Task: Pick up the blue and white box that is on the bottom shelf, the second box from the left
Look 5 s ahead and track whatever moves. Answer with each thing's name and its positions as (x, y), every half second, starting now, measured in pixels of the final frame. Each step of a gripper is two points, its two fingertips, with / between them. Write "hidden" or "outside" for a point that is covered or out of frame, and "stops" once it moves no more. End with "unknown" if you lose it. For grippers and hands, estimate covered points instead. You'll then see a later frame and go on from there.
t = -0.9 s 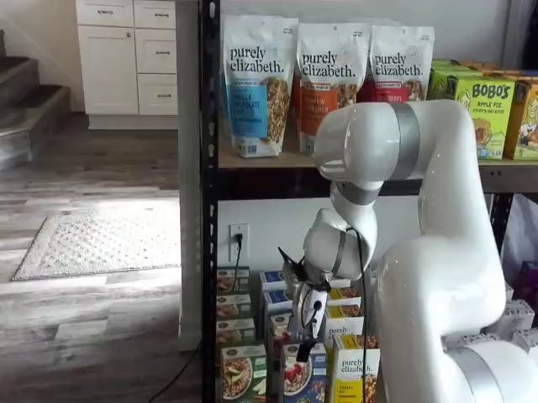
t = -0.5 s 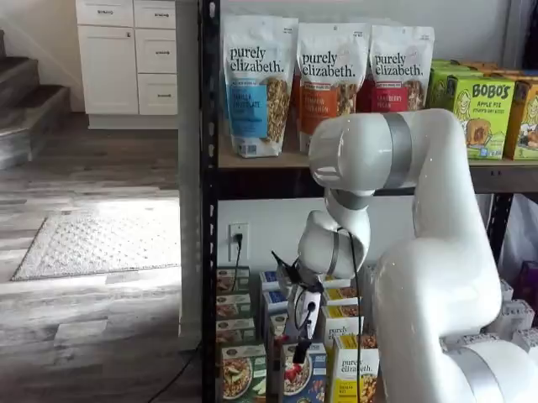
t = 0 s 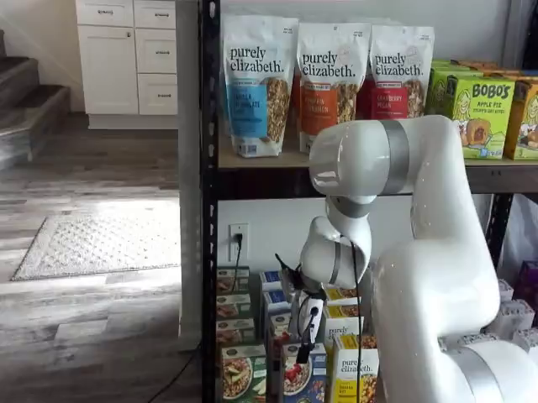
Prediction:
robot gripper: (301, 363)/(296, 345) (306, 362)/(300, 345) (308, 364)/(302, 347) (307, 369)/(302, 352) (306, 374)/(301, 357) (304, 378)/(299, 360) (302, 378)/(299, 363) (301, 378)/(299, 365) (302, 378)/(300, 367) (304, 380)/(302, 370) (306, 386)/(303, 375)

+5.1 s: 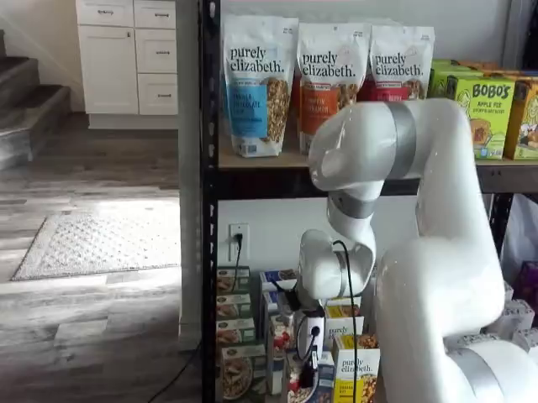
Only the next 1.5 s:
blue and white oatmeal box: (308, 389) (312, 392) (315, 390) (315, 370)
robot gripper: (306, 387)/(303, 376) (309, 391)/(307, 380) (312, 388)/(309, 376) (313, 364)/(311, 354)

